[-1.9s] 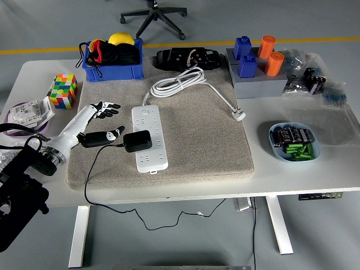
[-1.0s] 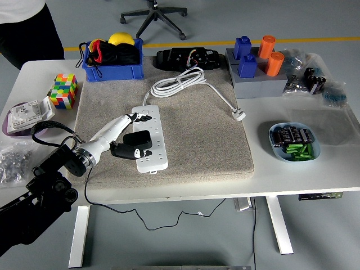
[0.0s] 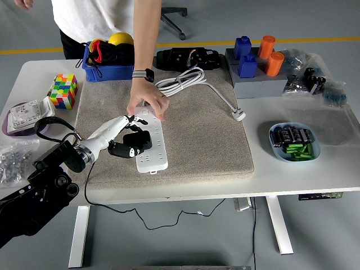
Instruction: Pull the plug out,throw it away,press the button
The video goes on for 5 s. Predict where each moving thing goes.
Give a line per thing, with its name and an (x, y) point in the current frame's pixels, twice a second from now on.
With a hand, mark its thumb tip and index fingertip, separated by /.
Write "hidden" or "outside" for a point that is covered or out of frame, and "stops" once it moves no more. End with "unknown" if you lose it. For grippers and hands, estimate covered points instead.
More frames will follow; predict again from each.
black power adapter plug: (137, 141) (137, 141) (138, 141) (140, 138) (133, 129) (123, 129) (117, 135) (114, 138) stops
black and white robot hand: (143, 150)/(147, 124) (144, 150)/(147, 127) (145, 149)/(147, 129) (146, 146)/(149, 127) (139, 137)/(141, 119) (129, 136)/(130, 119) (127, 137)/(128, 117) (128, 134)/(130, 112) (135, 122)/(139, 109) (141, 113)/(148, 108) (143, 110)/(150, 108)
human hand with watch on the right: (130, 114)/(162, 120) (130, 114)/(163, 121) (131, 114)/(163, 121) (131, 114)/(164, 121) (131, 114)/(164, 120) (131, 107)/(162, 114) (137, 104)/(162, 112) (141, 105)/(162, 113) stops
human hand on the left: (31, 7)/(27, 10) (38, 11)/(35, 14) (44, 15)/(40, 18) (46, 16)/(43, 19) (50, 18)/(47, 22) (53, 19)/(50, 23) (55, 20)/(52, 23) (57, 21)/(54, 24) (58, 23)/(55, 26) stops

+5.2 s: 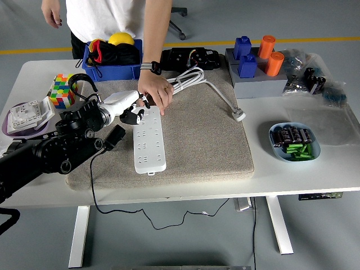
black and white robot hand: (143, 110)/(149, 109) (143, 115)/(149, 113) (142, 116)/(148, 114) (142, 115)/(148, 114) (144, 110)/(150, 109) (142, 101)/(148, 96) (119, 98)/(120, 79) (89, 97)/(79, 82) (88, 104)/(78, 88) (89, 108)/(79, 91) (90, 109)/(81, 92)
human hand with watch on the right: (141, 106)/(163, 115) (141, 106)/(164, 115) (141, 106)/(163, 115) (141, 106)/(163, 115) (141, 106)/(164, 115) (140, 95)/(161, 103) (131, 41)/(146, 47) outside outside outside outside

